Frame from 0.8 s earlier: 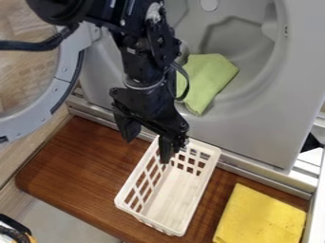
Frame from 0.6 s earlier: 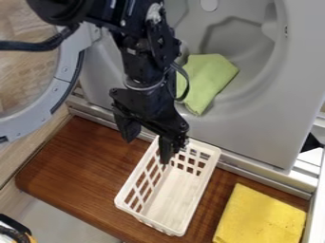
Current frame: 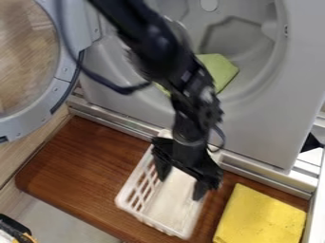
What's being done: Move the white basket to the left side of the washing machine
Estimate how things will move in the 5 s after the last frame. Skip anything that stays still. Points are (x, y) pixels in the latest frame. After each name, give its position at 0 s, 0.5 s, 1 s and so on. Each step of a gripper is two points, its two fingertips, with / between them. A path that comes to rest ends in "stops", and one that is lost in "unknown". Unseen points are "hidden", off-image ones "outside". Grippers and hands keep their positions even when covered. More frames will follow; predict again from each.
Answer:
white plastic basket: (170, 186) (185, 188) (169, 184) (163, 183) (163, 183) (167, 183) (157, 177) (120, 160) (92, 150) (87, 148) (85, 148)
black robot gripper: (162, 181)/(197, 200) (182, 185)/(217, 206) (183, 177)/(222, 199) (181, 186)/(219, 208) (180, 202)/(206, 217) (182, 201)/(196, 210) (167, 188)/(177, 196) (125, 170)/(135, 176) (96, 157)/(104, 164) (92, 158)/(104, 165) (85, 151)/(110, 163)

